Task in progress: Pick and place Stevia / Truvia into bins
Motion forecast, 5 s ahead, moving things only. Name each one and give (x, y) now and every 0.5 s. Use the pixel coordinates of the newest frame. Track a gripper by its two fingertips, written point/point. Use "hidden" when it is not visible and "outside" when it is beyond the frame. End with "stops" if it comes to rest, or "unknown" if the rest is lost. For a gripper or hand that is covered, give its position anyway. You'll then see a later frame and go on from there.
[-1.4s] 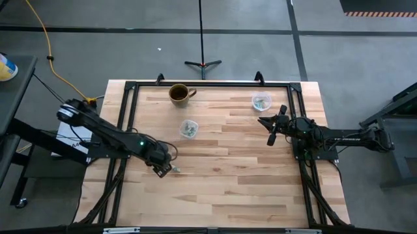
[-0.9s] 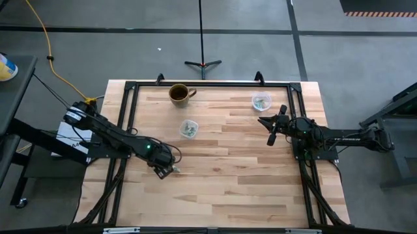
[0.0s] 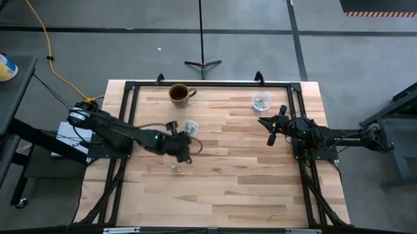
robot's left gripper: (187, 136)/(187, 137) (190, 126)/(191, 129) (191, 140)/(191, 151) (178, 161)/(178, 171) (175, 164)/(175, 173) (182, 162)/(181, 164) (188, 126)/(188, 127) (192, 127)/(192, 130) (193, 127)/(193, 133) (204, 135)/(202, 145) (197, 130)/(196, 139)

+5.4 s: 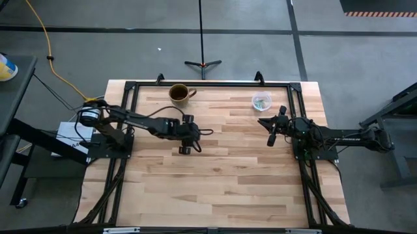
robot's left gripper: (196, 130)/(195, 139) (196, 129)/(195, 137) (200, 129)/(198, 137) (194, 127)/(192, 136) (192, 128)/(188, 138) (190, 127)/(187, 135) (188, 128)/(186, 132) (188, 127)/(187, 128) (182, 124)/(182, 125) (179, 125)/(178, 128) (183, 120)/(183, 124)

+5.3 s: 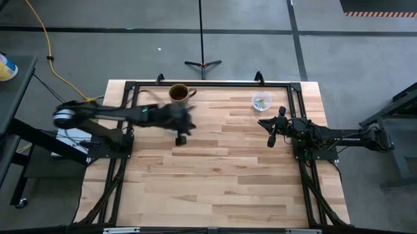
robot's left gripper: (195, 126)/(195, 128) (174, 132)/(174, 134) (163, 129)/(163, 132) stops

